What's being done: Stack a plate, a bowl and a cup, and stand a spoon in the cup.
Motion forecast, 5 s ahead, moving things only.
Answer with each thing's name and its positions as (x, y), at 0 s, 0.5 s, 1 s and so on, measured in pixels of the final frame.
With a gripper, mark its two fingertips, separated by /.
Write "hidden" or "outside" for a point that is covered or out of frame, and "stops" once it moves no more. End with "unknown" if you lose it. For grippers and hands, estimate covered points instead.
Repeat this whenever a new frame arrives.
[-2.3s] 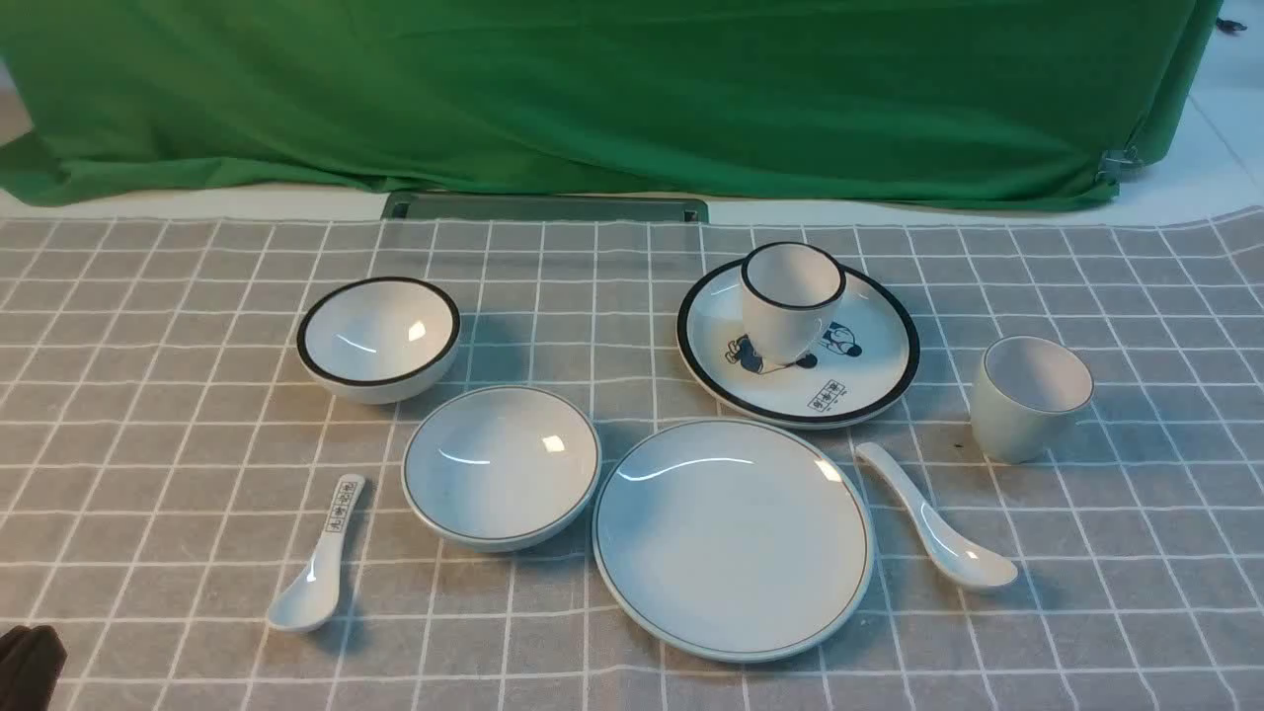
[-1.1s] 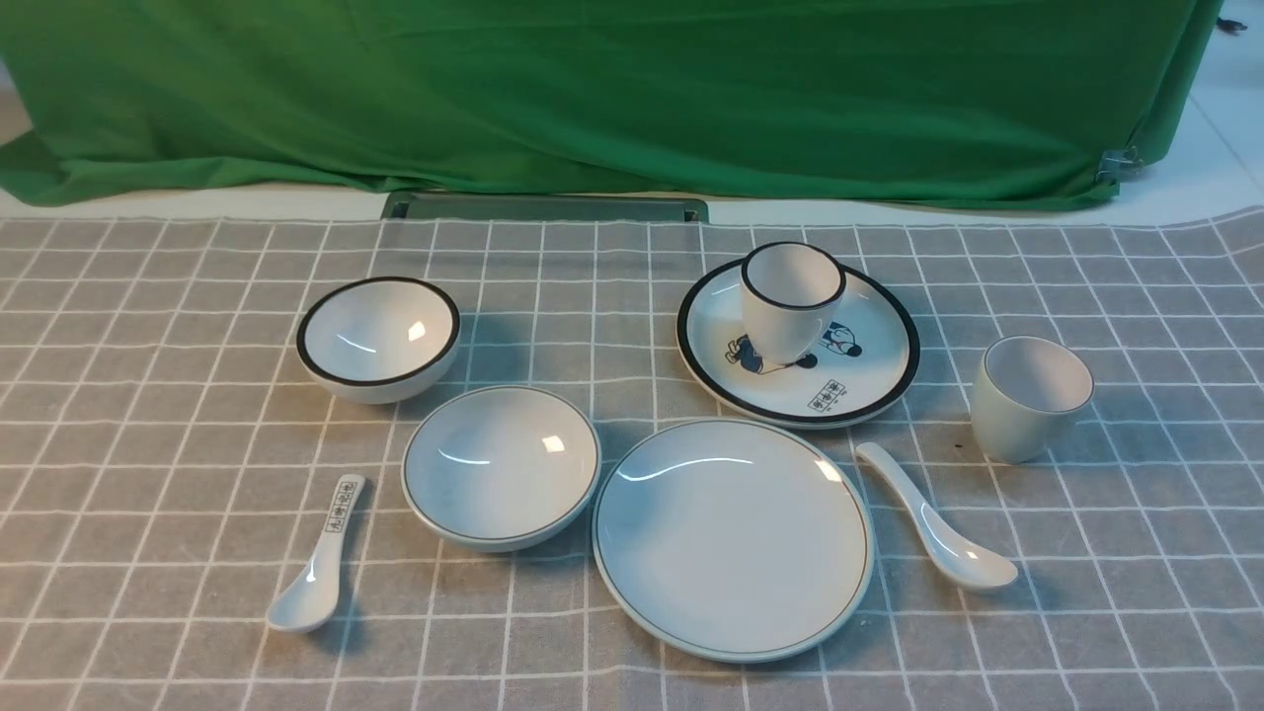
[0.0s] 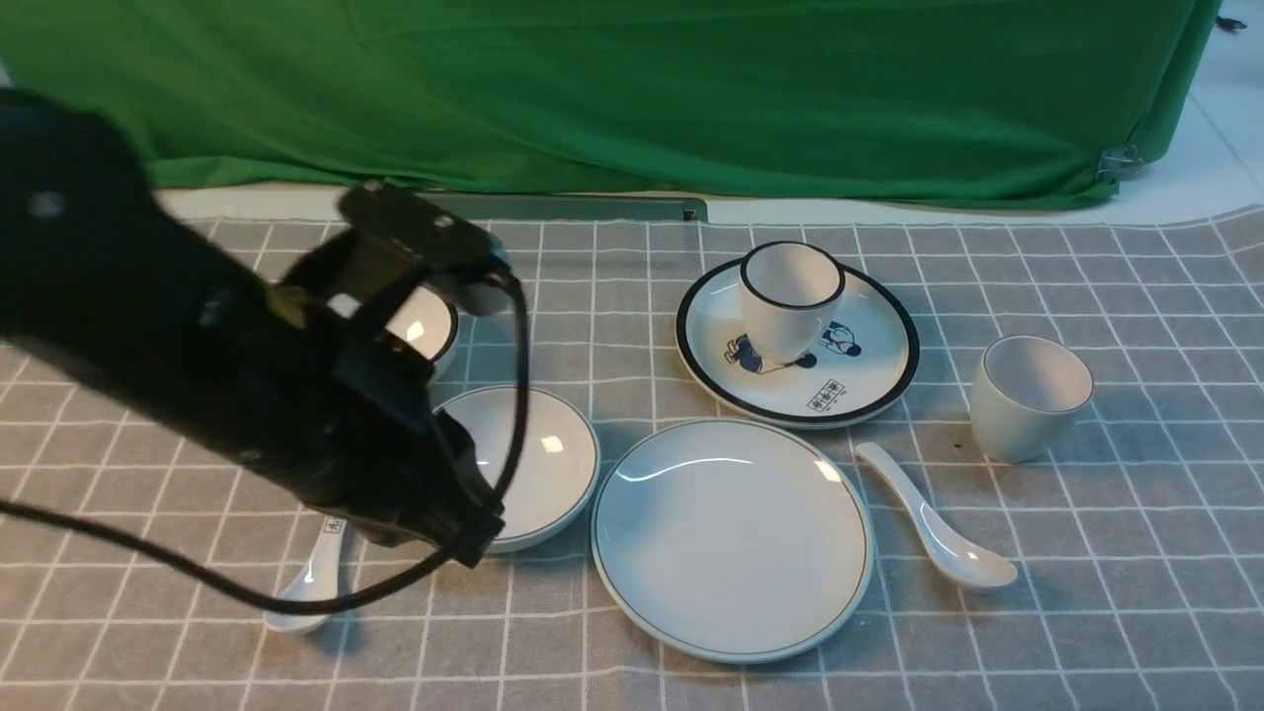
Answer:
white bowl with thin rim line: (502, 468) (502, 468) (502, 466) (562, 474) (638, 487) (714, 499) (728, 506) stops
plain white cup: (1029, 397) (1029, 397) (1029, 397) (1029, 397) (1029, 397) (1029, 397) (1029, 397) (1029, 397) (1004, 405) (880, 443) (775, 475)
robot's left gripper: (464, 513)/(466, 515) (515, 508)/(521, 520) (507, 508)/(523, 576) (517, 511)/(519, 519) (741, 563)/(742, 570) (753, 580)/(753, 595) (772, 493)/(793, 580) (582, 470)/(582, 471) (384, 536)/(384, 538) (387, 542)/(388, 545) (387, 554)/(388, 556)
robot's right gripper: outside outside outside outside outside outside (1246, 568)/outside (1026, 388)/(1079, 353) (968, 404)/(1007, 383) (925, 348)/(935, 342) (715, 482)/(724, 474)

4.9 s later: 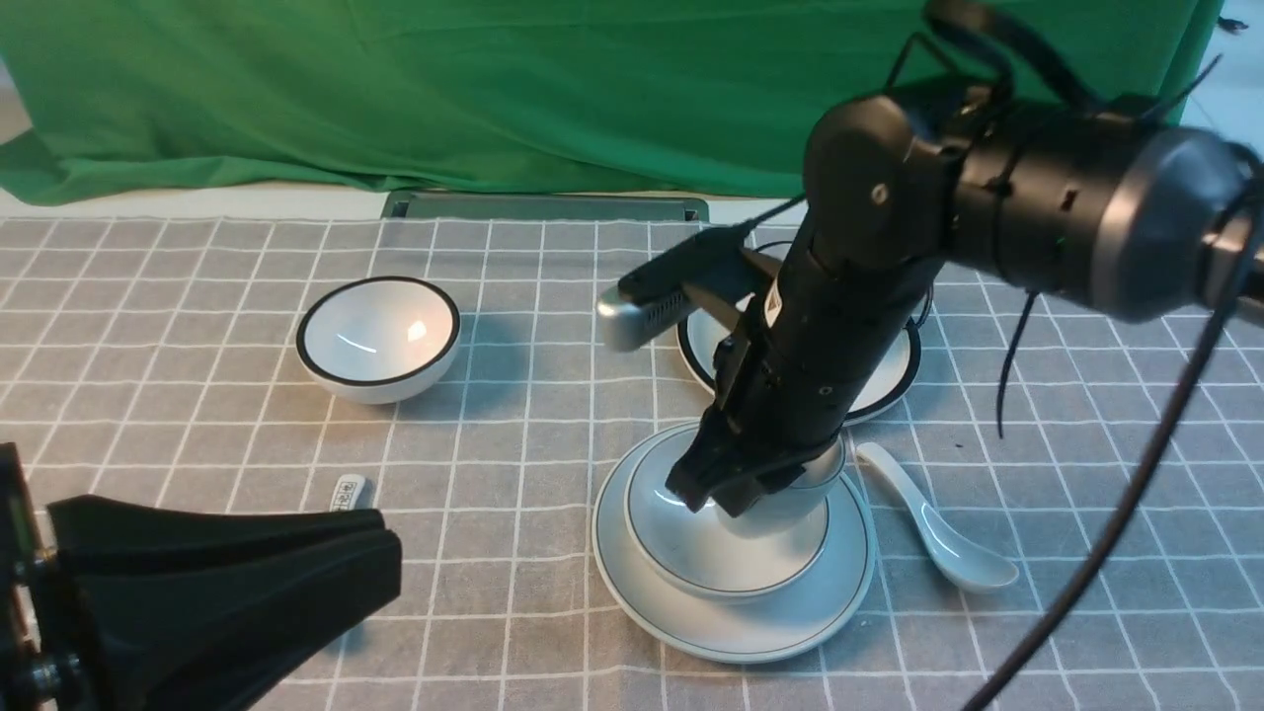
plain white cup: (780, 474) (755, 477) (735, 480) stops
plain white spoon: (940, 525) (940, 525) (940, 525) (940, 525) (940, 525) (948, 527) (879, 418) (757, 358) (726, 383) (721, 424) (721, 427)
robot's left gripper: (387, 550)/(388, 552) (387, 565)/(388, 567) (386, 600)/(388, 603) (381, 596)/(382, 599) (382, 582)/(383, 584) (382, 573)/(384, 575) (379, 569)/(380, 572) (378, 569)/(379, 572) (378, 569)/(379, 572) (377, 569)/(379, 572) (368, 573)/(370, 576)
robot's right gripper: (721, 471)/(730, 462) (695, 499)/(716, 479) (717, 379)/(773, 328) (945, 486)/(984, 464) (883, 475)/(924, 449) (883, 474)/(902, 461) (864, 347)/(886, 332) (688, 264)/(716, 250) (669, 319)/(695, 305) (658, 347)/(701, 324) (733, 399)/(772, 370)

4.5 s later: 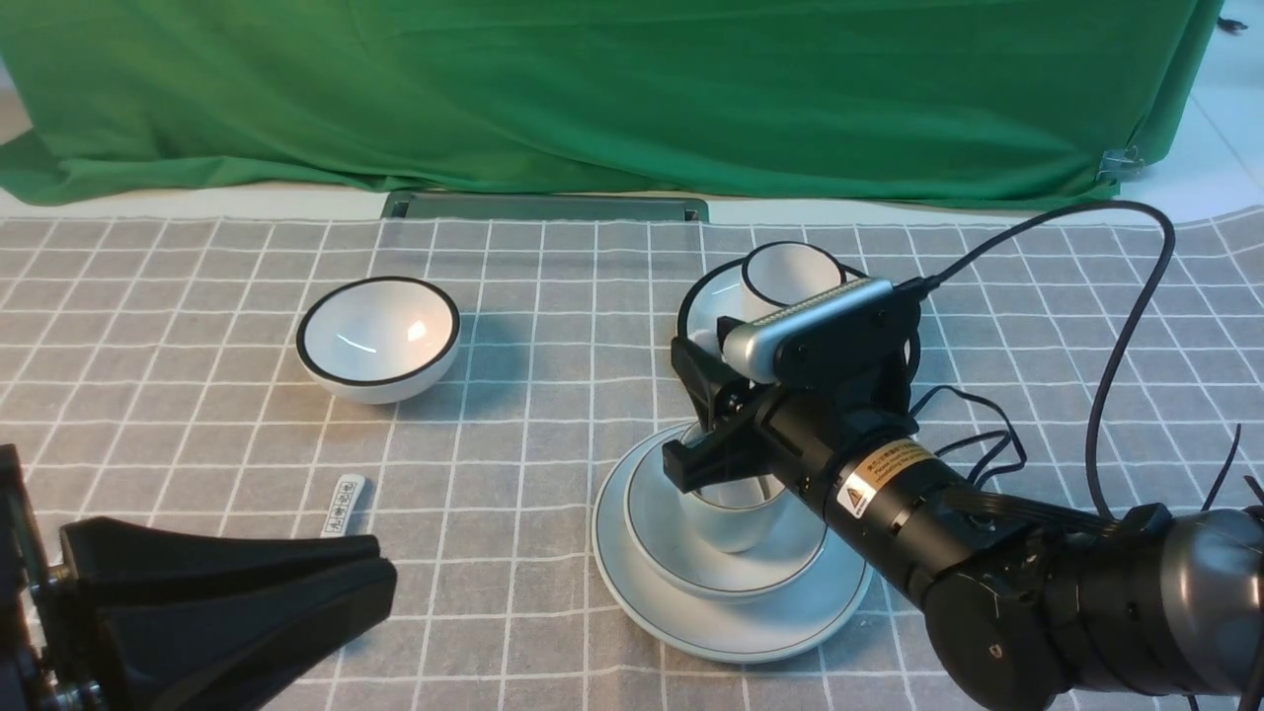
robot's left gripper: (377, 569)/(379, 572) (365, 574)/(367, 577) (365, 677)/(366, 679) outside outside outside outside (102, 551)/(106, 552) (32, 649)/(36, 649) stops
robot's right gripper: (657, 347)/(701, 324) (753, 422)/(788, 393) (1005, 636)/(1010, 629) (1062, 517)/(1070, 508) outside outside outside outside outside stops

